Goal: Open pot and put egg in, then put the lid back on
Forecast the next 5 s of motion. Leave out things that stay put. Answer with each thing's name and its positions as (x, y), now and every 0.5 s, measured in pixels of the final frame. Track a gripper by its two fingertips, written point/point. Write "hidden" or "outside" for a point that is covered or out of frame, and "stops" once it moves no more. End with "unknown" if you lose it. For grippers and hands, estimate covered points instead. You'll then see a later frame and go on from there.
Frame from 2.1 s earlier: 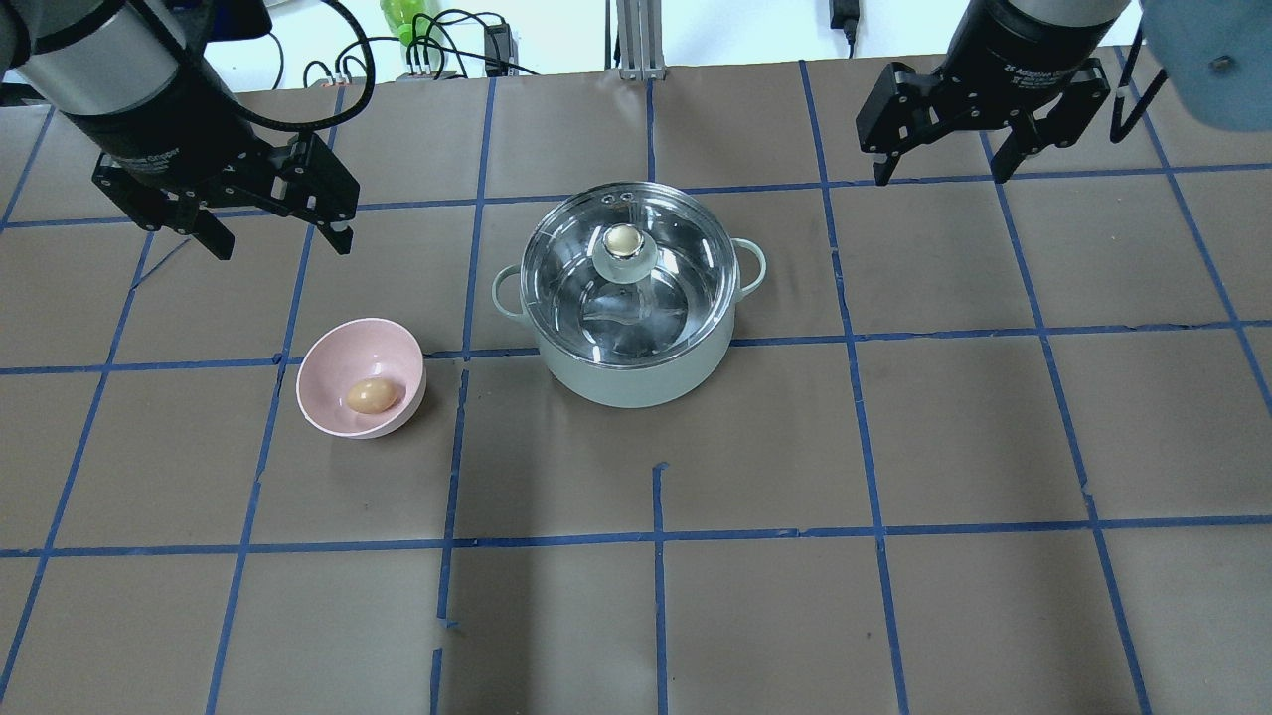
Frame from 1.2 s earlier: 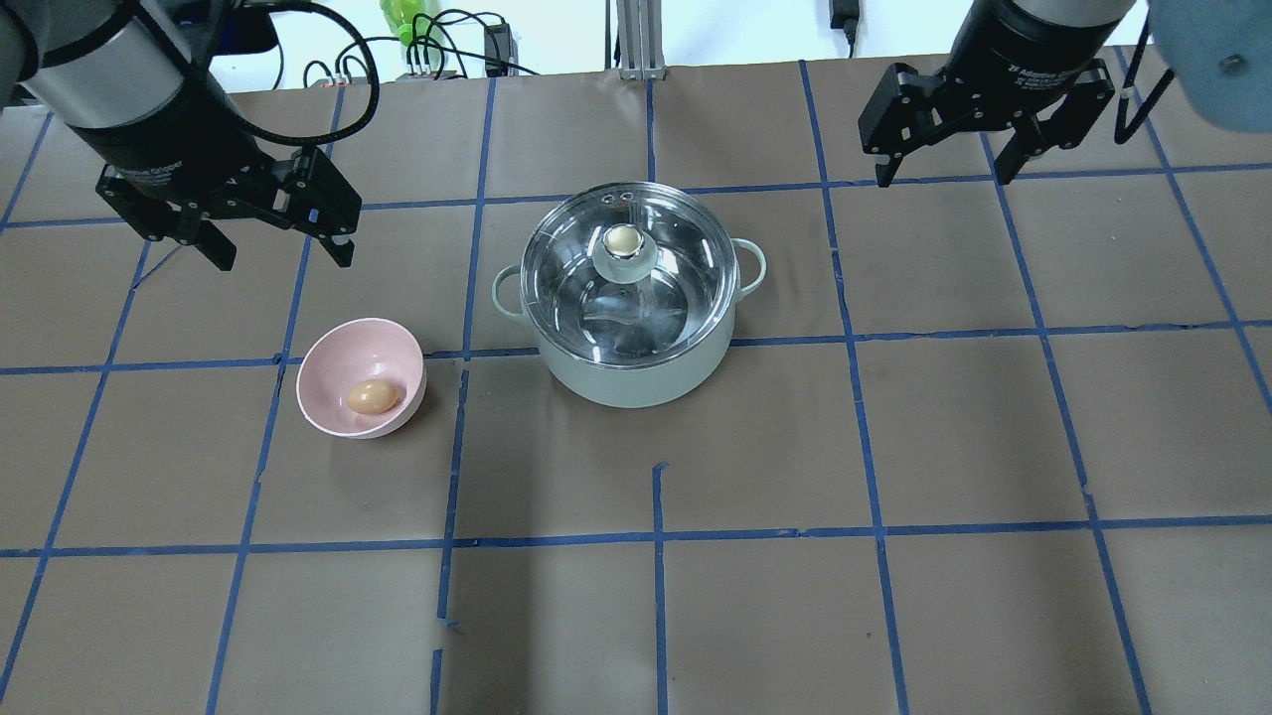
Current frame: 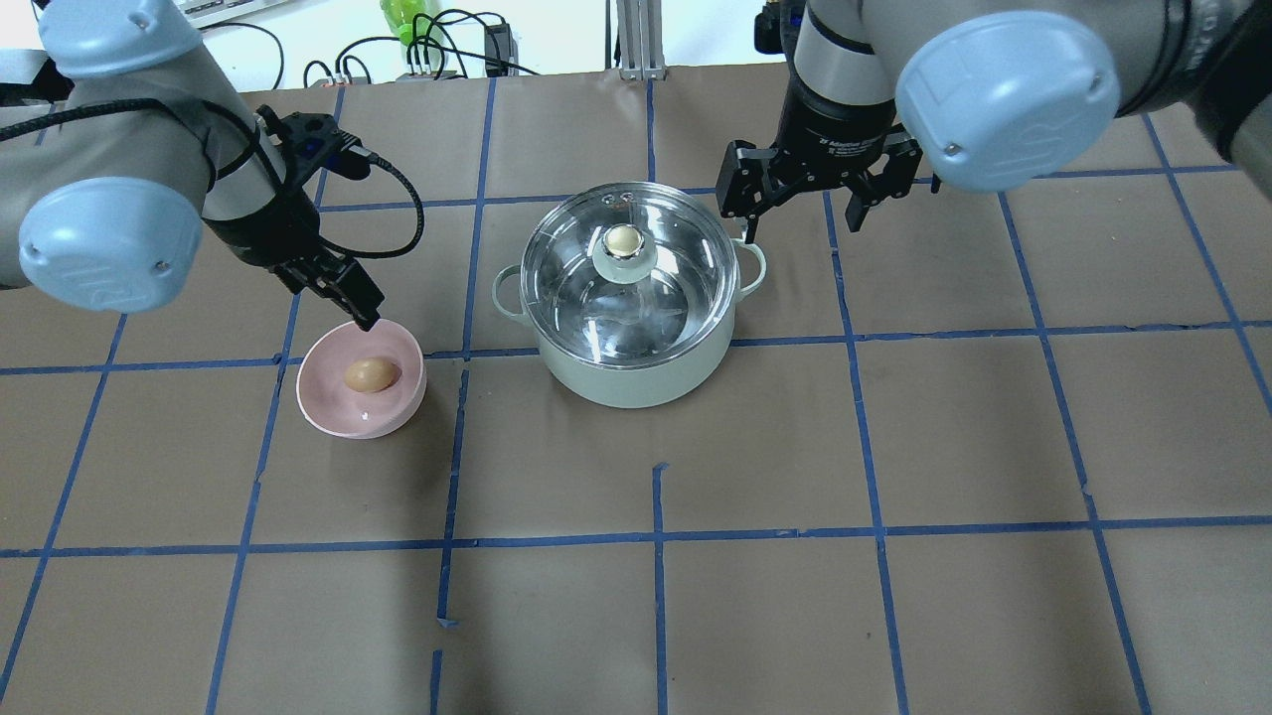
brown egg: (370, 373) (368, 395) (372, 405) (370, 401) (371, 395) (372, 388) stops
glass pot lid with knob: (628, 274) (628, 274) (628, 274) (628, 274) (628, 274) (628, 274) (628, 274) (630, 274) (632, 269) (657, 253) (796, 232)
robot's left gripper: (304, 289)/(370, 322) (315, 315)/(367, 358) (332, 330)/(375, 378) (342, 341)/(382, 391) (345, 339)/(379, 393) (347, 344)/(375, 401) (340, 355)/(365, 411) (347, 363)/(372, 419) (356, 366)/(378, 416) (365, 376)/(380, 408) (369, 377)/(382, 404)
robot's right gripper: (753, 237)/(849, 227) (678, 214)/(768, 210) (601, 231)/(685, 230) (582, 254)/(659, 252) (600, 254)/(673, 249) (599, 253)/(672, 250) (598, 254)/(668, 250) (610, 255)/(656, 252) (610, 248)/(653, 245) (624, 225)/(670, 220) (761, 200)/(814, 195)

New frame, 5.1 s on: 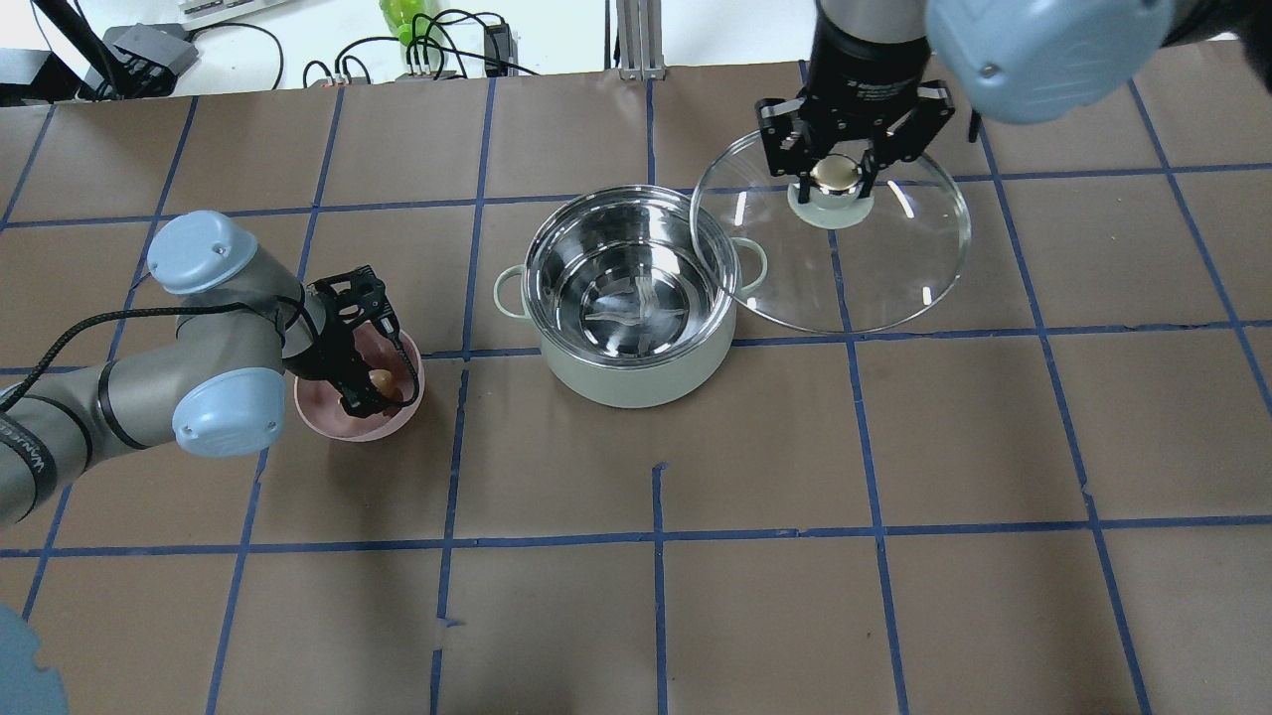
brown egg: (380, 383) (372, 374) (355, 338) (403, 294) (498, 265) (559, 276) (571, 290) (572, 302) stops
glass pot lid with knob: (831, 226) (940, 228) (955, 233) (954, 236) (955, 240) (956, 244) (955, 245) (953, 246) (918, 233) (820, 227) (677, 247)
robot's left gripper: (369, 378)/(383, 404) (363, 370)/(377, 397) (343, 334)/(363, 358) (398, 275)/(427, 293) (494, 251)/(530, 262) (549, 266)/(585, 274) (565, 270)/(601, 277) (530, 236)/(588, 250) (432, 199)/(502, 211) (261, 231)/(347, 235) (253, 261)/(342, 261)
robot's right gripper: (804, 197)/(859, 192) (924, 191)/(985, 191) (930, 194)/(992, 194) (929, 199)/(991, 199) (930, 201)/(992, 201) (931, 207)/(994, 206) (931, 209)/(993, 208) (927, 209)/(989, 208) (916, 199)/(977, 198) (781, 185)/(836, 184) (651, 220)/(699, 218)

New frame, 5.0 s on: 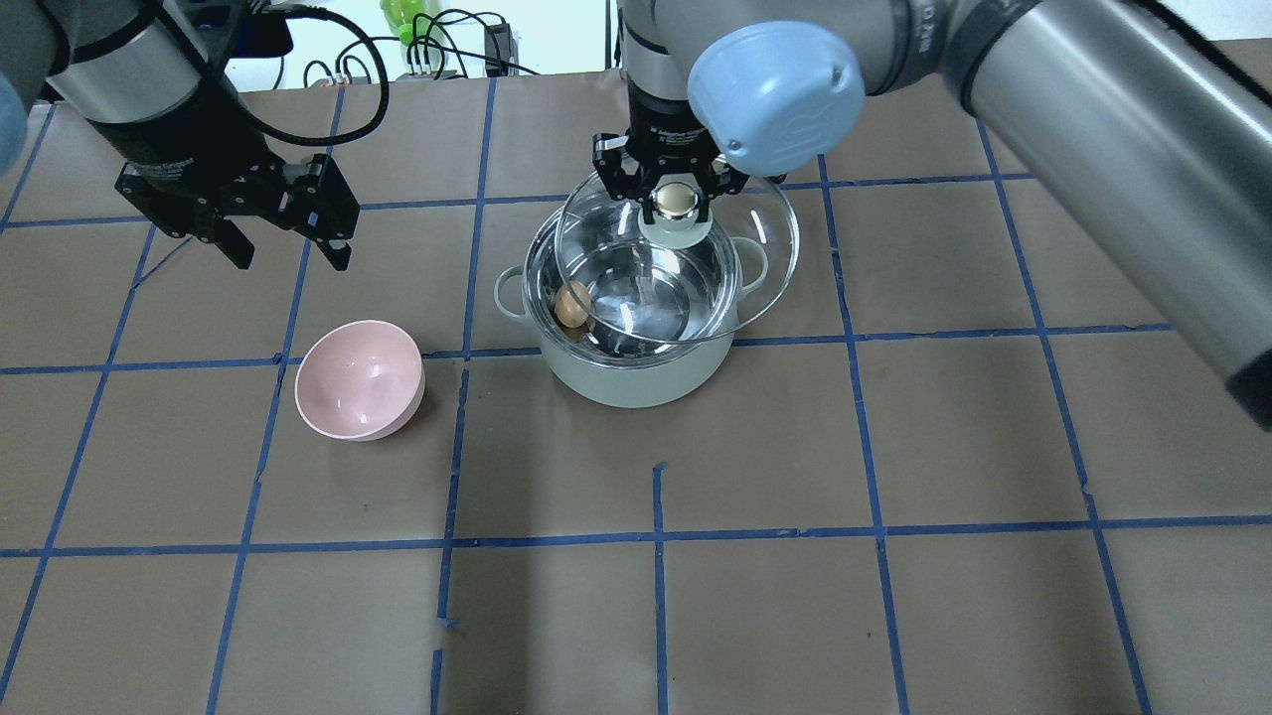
glass pot lid with knob: (678, 246) (642, 262) (638, 269) stops
robot's left gripper: (253, 260)/(342, 260) (248, 267)/(347, 264) (242, 266)/(349, 263) (238, 264)/(346, 259) (220, 267)/(332, 259) stops
robot's right gripper: (653, 219)/(702, 217) (617, 242)/(662, 239) (617, 249)/(662, 246) (609, 250)/(653, 247) (605, 257)/(649, 254) stops

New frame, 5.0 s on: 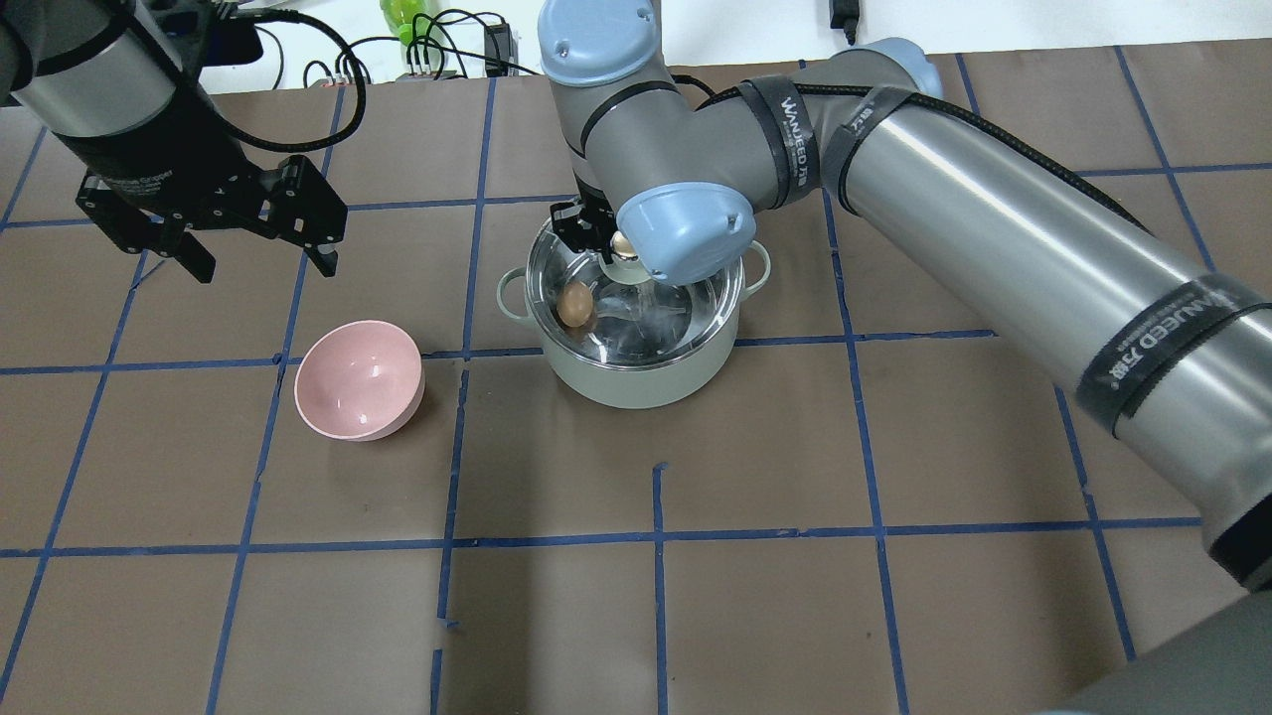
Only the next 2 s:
robot's right gripper: (614, 259)/(658, 253) (605, 242)/(686, 232) (727, 207)/(821, 204) (865, 198)/(974, 198) (869, 200)/(979, 201)

